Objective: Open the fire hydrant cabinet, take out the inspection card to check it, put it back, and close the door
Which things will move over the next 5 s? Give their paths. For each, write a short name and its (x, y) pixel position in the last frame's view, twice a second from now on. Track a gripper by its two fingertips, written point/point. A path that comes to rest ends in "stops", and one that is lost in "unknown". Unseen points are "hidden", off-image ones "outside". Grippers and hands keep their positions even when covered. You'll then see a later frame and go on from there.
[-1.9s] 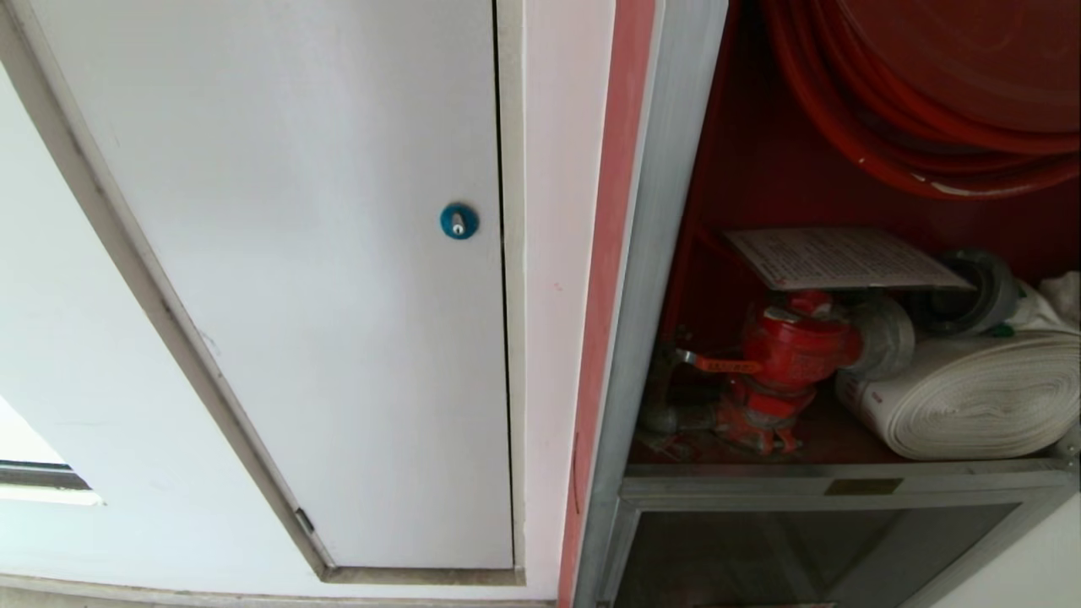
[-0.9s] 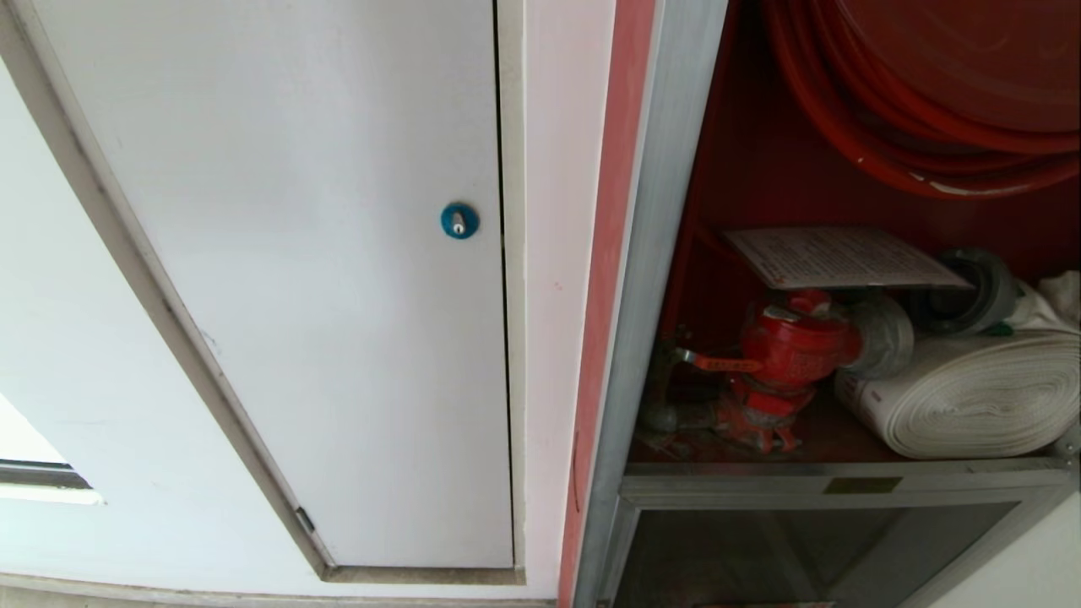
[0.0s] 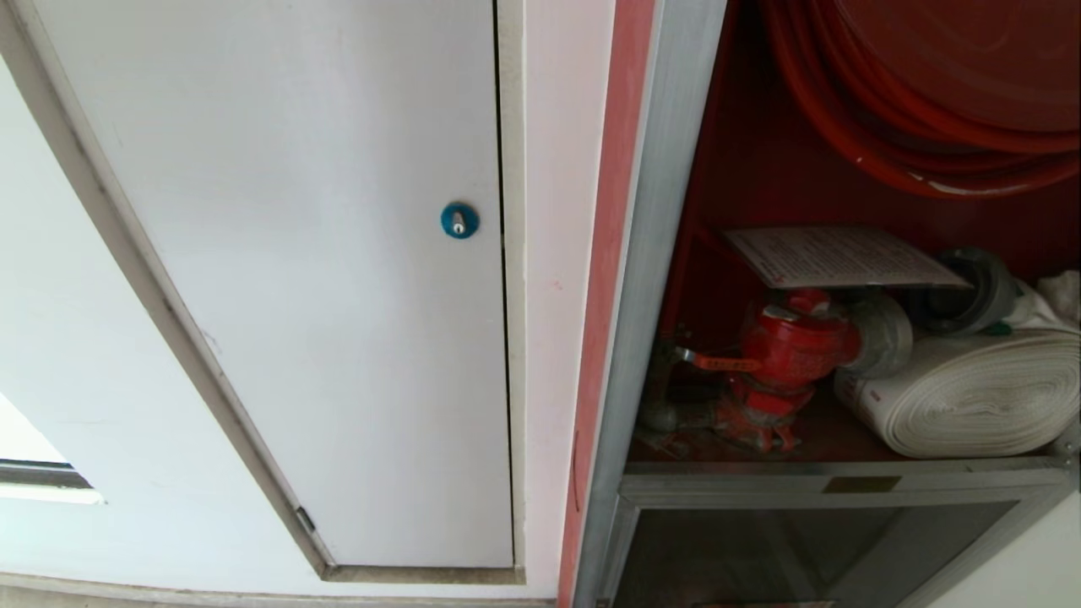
black robot gripper: outside outside outside (1071, 377)/(1061, 385) (1037, 339)/(1003, 376) (1030, 315)/(979, 375) (1035, 298)/(970, 378) (1040, 281)/(960, 381) (1006, 252)/(928, 364) (970, 222)/(895, 345) (950, 218)/(880, 334)

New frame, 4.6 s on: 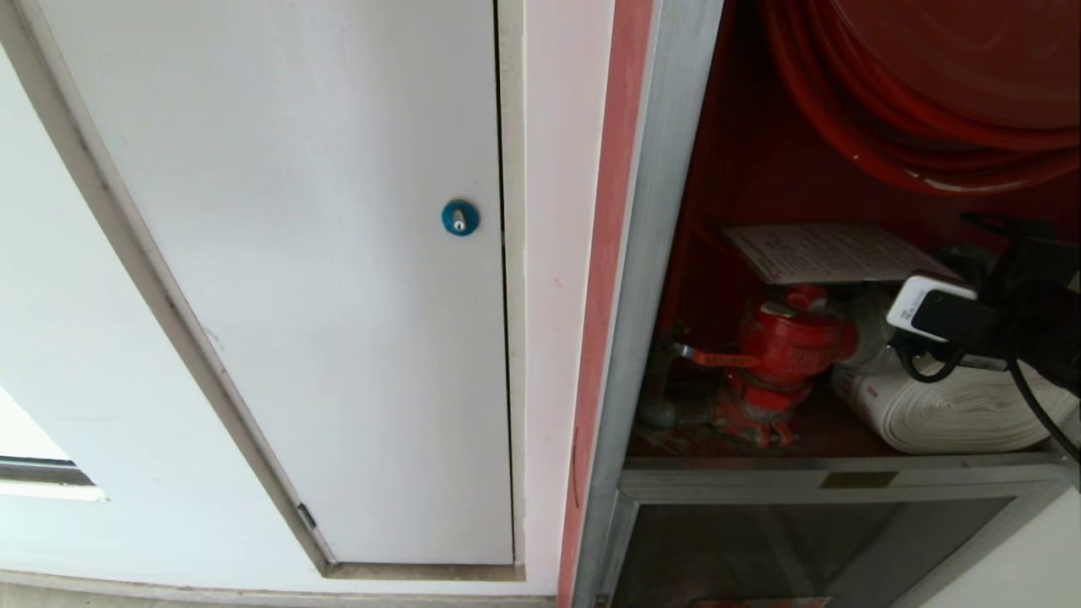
laminated inspection card: (838, 253) (838, 253) (838, 253) (837, 252) (836, 247) (843, 251) (866, 244) (902, 229) (982, 231) (1064, 229) (1079, 272)
black robot gripper: (963, 216)/(888, 341) (947, 218)/(878, 332) (932, 220)/(867, 323) (914, 226)/(860, 308) (893, 260)/(890, 268) (905, 262)/(901, 271) (933, 258)/(929, 266) (970, 250)/(966, 259) outside outside outside

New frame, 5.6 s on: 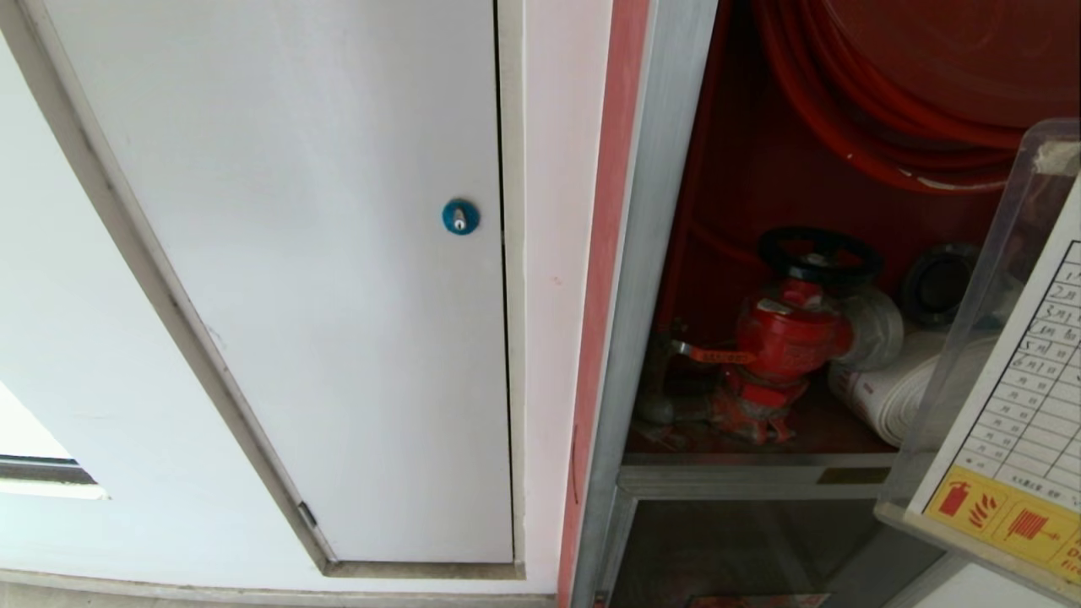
laminated inspection card: (1079, 388) (1060, 373) (978, 311) (889, 254) (808, 235) (736, 237) (686, 255) (661, 287) (643, 308) (648, 317) (673, 305)
black robot gripper: outside outside (980, 539)/(985, 544) (890, 492)/(895, 497) (794, 463)/(799, 468) (725, 456)/(730, 461) (691, 469)/(696, 474) (676, 504)/(681, 509) (673, 531)/(679, 536) (680, 540)/(685, 545) (696, 535)/(701, 540)

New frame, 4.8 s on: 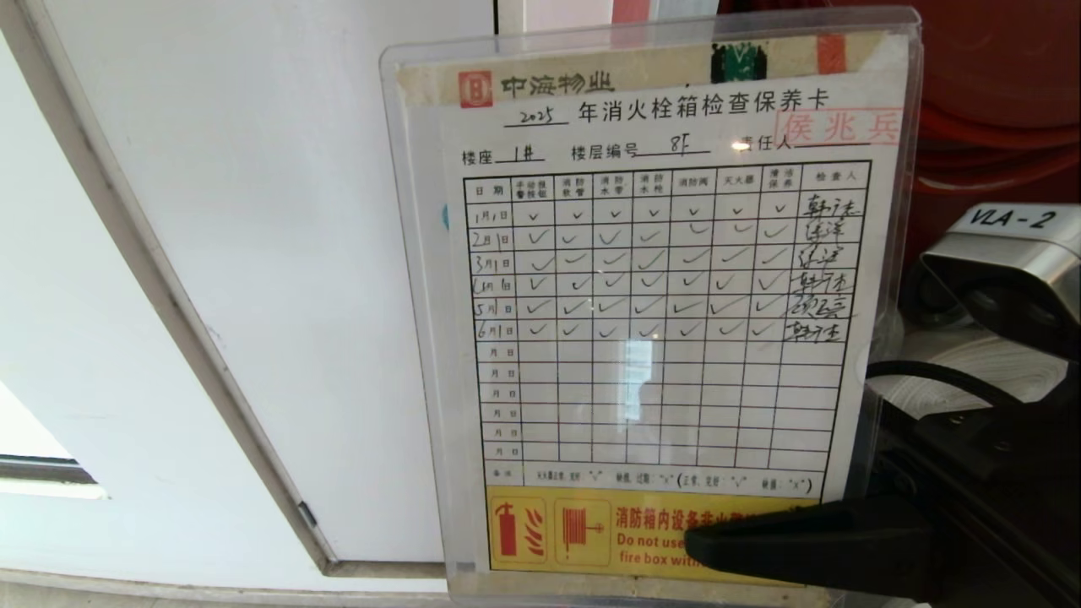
laminated inspection card: (652, 316) (704, 289) (769, 262) (842, 234) (869, 207) (882, 211) (908, 219) (931, 227) (934, 252) (958, 236) (937, 261)
black robot gripper: (682, 542)/(687, 547) (717, 524)/(722, 529) (761, 482)/(766, 487) (809, 426)/(814, 432) (823, 387)/(829, 392) (835, 379)/(839, 384) (864, 373)/(868, 379) (911, 362)/(914, 367) (985, 343)/(986, 350) (1065, 308)/(1064, 316) (1031, 302)/(1028, 310)

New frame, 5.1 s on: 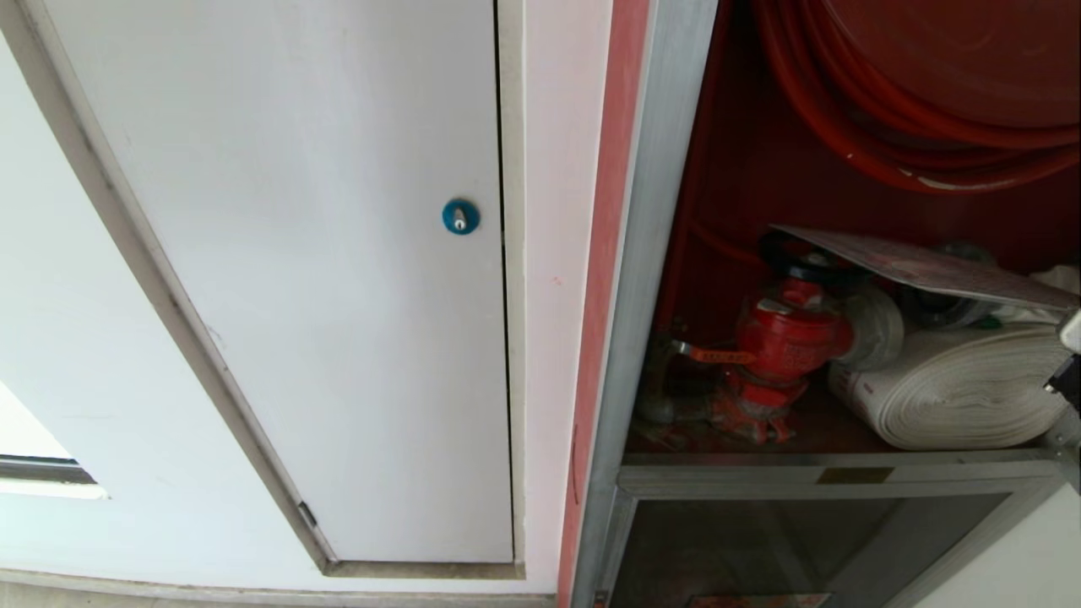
laminated inspection card: (931, 269) (910, 258) (882, 253) (871, 249) (860, 245) (849, 242) (843, 247) stops
black robot gripper: (1020, 301)/(1017, 309) (985, 278)/(982, 286) (939, 263)/(936, 272) (925, 258)/(921, 267) (910, 253)/(907, 262) (898, 247)/(893, 259) (915, 228)/(878, 286) (931, 209)/(864, 314) (961, 214)/(889, 339) (1012, 233)/(939, 363) outside

